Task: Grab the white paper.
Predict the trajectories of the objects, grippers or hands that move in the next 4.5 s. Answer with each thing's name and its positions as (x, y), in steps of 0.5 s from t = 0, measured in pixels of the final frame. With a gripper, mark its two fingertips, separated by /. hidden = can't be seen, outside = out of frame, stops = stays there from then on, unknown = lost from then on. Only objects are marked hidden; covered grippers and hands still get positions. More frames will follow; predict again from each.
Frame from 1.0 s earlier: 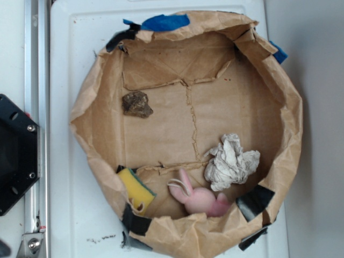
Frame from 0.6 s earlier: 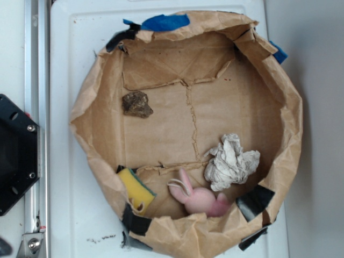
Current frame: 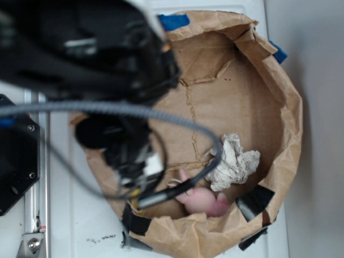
robot's right gripper: (116, 86)/(138, 160) (163, 86)/(204, 145) (163, 86)/(204, 144) (170, 84)/(210, 136) (173, 98)/(208, 145) (185, 111)/(217, 153) (202, 135)/(237, 177) (209, 142)/(243, 182) (218, 151)/(249, 190) (219, 152)/(246, 190)

